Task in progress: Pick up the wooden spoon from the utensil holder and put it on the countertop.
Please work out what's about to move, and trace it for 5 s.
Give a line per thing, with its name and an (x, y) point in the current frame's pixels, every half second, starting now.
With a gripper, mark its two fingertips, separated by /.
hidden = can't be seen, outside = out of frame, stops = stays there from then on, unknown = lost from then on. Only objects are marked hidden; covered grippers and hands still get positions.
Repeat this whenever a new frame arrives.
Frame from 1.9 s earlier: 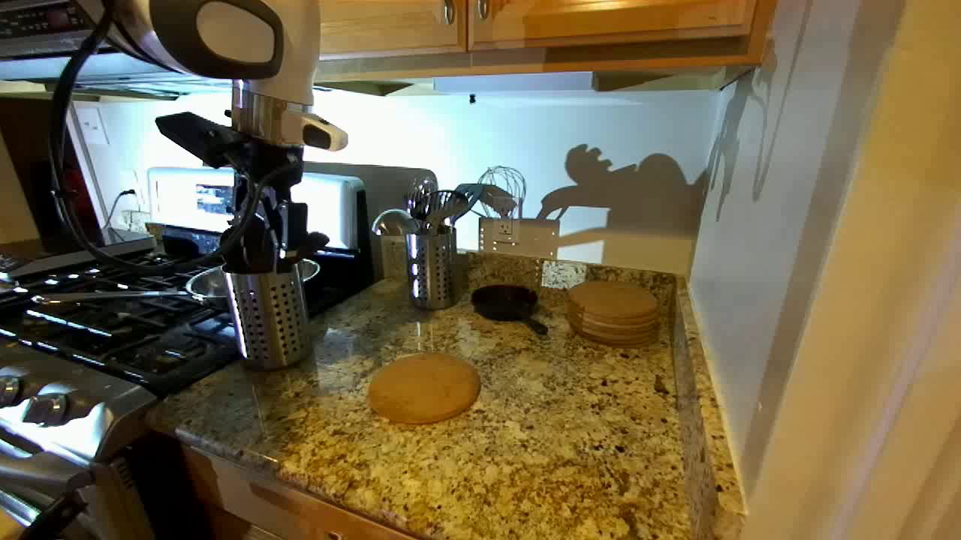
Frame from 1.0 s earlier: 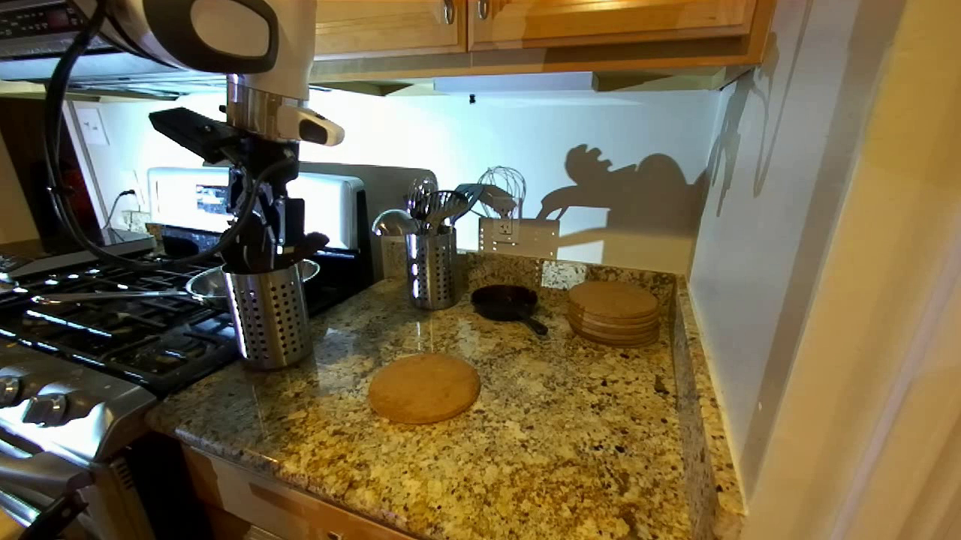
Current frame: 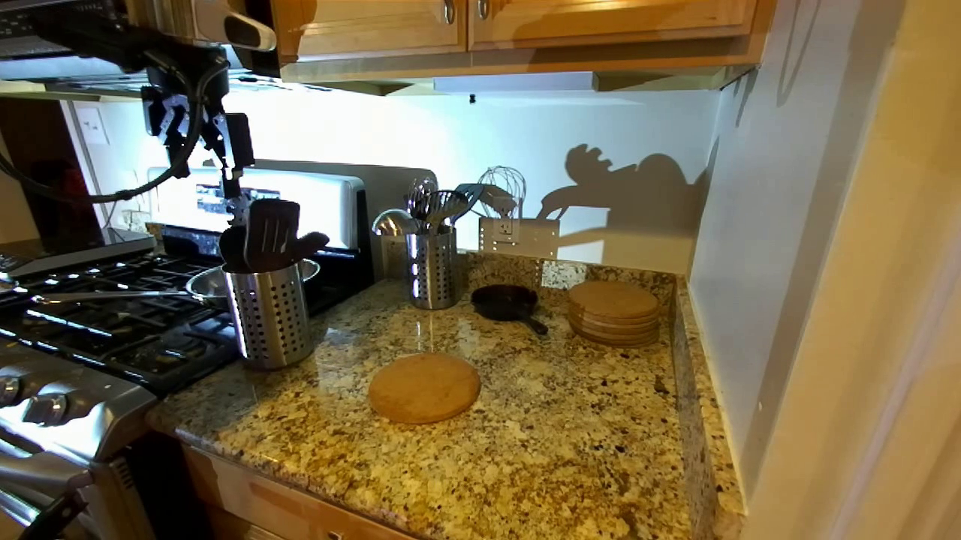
gripper: (233, 196)/(184, 176) (269, 194)/(224, 176) (282, 199)/(240, 181) (287, 198)/(246, 179) (292, 195)/(252, 176) (299, 195)/(259, 179) (300, 196)/(259, 181) (296, 205)/(256, 189) (288, 205)/(248, 188) (270, 204)/(228, 187) (268, 193)/(222, 182)

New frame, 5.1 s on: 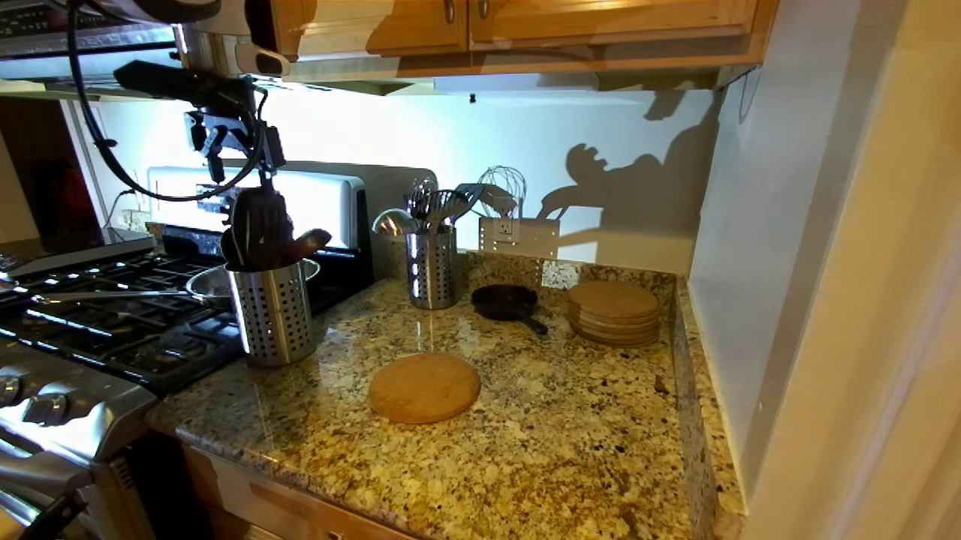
dark wooden spoon: (252, 280) (252, 280) (252, 280) (252, 280) (252, 280) (252, 280) (252, 280) (250, 276) (246, 271) (243, 256) (238, 226)
gripper: (268, 192)/(221, 181) (264, 192)/(217, 183) (259, 203)/(211, 193) (269, 208)/(222, 198) (273, 210)/(228, 197) (271, 212)/(228, 196) (264, 221)/(225, 202) (253, 225)/(234, 215) (242, 220)/(237, 218) (236, 210)/(232, 208) (234, 189)/(231, 187)

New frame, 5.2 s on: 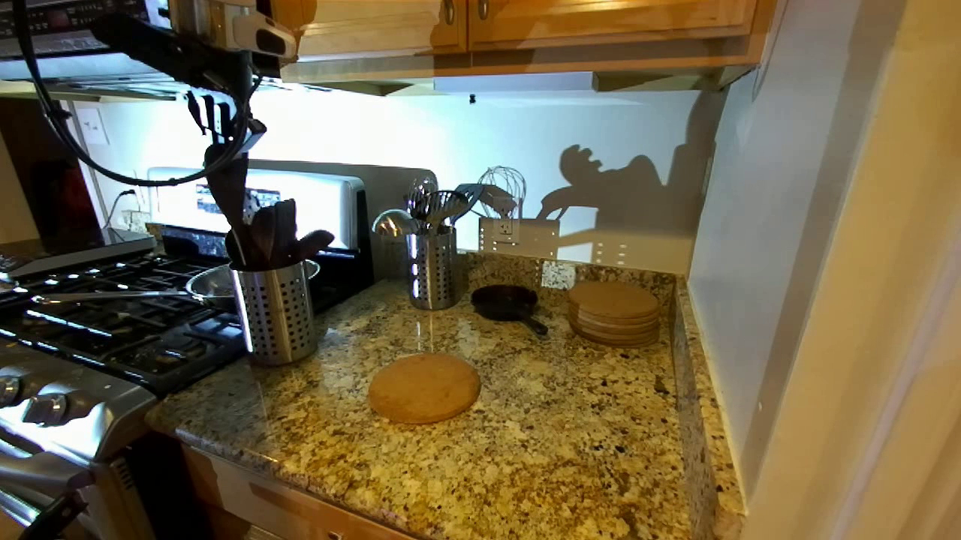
dark wooden spoon: (236, 213) (222, 158) (214, 110) (219, 77) (247, 66) (277, 96) (255, 152) (237, 206) (234, 250) (249, 279) (273, 298)
gripper: (230, 172)/(226, 170) (218, 116)/(213, 114) (204, 57)/(198, 55) outside outside (261, 12)/(256, 10) (260, 102)/(255, 99) (252, 159)/(248, 156) (265, 205)/(261, 201) (281, 245)/(278, 241) (307, 269)/(304, 264)

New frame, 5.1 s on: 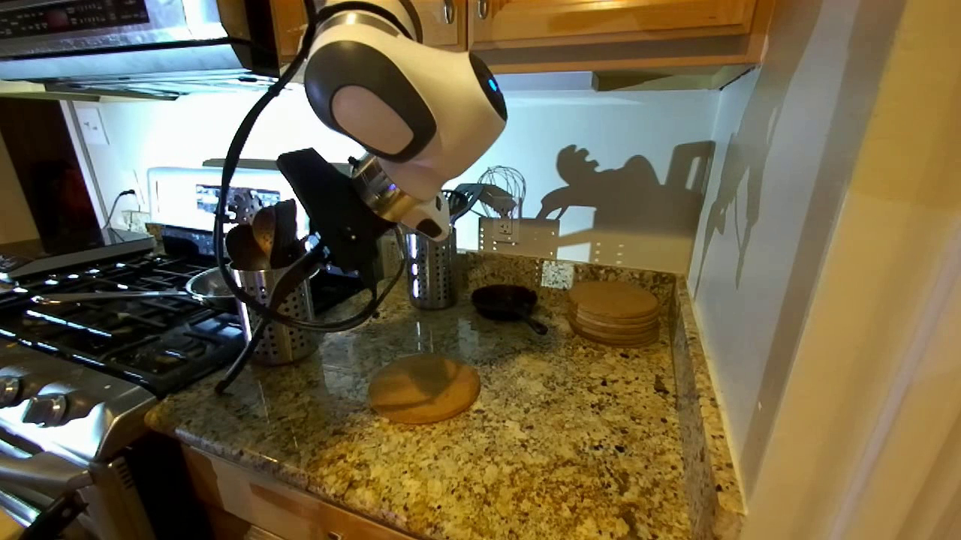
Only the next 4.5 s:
dark wooden spoon: (276, 300) (281, 303) (291, 307) (314, 324) (323, 333) (336, 354) (349, 376) (364, 396) (393, 379) (408, 388)
gripper: (310, 272)/(307, 268) (318, 276)/(316, 272) (325, 280)/(322, 276) (358, 299)/(357, 294) (374, 316)/(373, 312) (396, 340)/(395, 336) (418, 377)/(416, 372) (432, 356)/(430, 353) (455, 345)/(452, 339) (493, 370)/(476, 345)

